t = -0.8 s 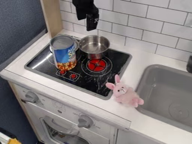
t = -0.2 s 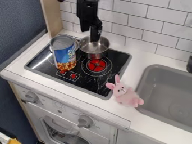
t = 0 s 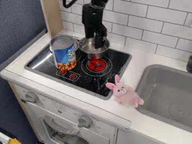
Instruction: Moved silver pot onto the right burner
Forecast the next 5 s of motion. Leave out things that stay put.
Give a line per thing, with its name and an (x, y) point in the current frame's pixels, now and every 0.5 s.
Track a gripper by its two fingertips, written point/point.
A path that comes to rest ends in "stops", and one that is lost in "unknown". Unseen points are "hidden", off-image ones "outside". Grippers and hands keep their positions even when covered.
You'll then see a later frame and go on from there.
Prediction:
silver pot: (94, 47) (94, 47) (94, 47) (95, 47) (93, 44) (90, 37) (93, 40) (94, 52) (93, 64) (93, 70) (92, 72)
black robot gripper: (89, 38)/(99, 48) (96, 49)/(106, 59) (99, 52)/(105, 59) (101, 56)/(104, 59) (100, 54)/(102, 57) (97, 46)/(98, 49) (95, 51)/(96, 54) (92, 64)/(92, 68) (89, 77)/(88, 81) (89, 83)/(87, 88) (89, 85)/(86, 93)

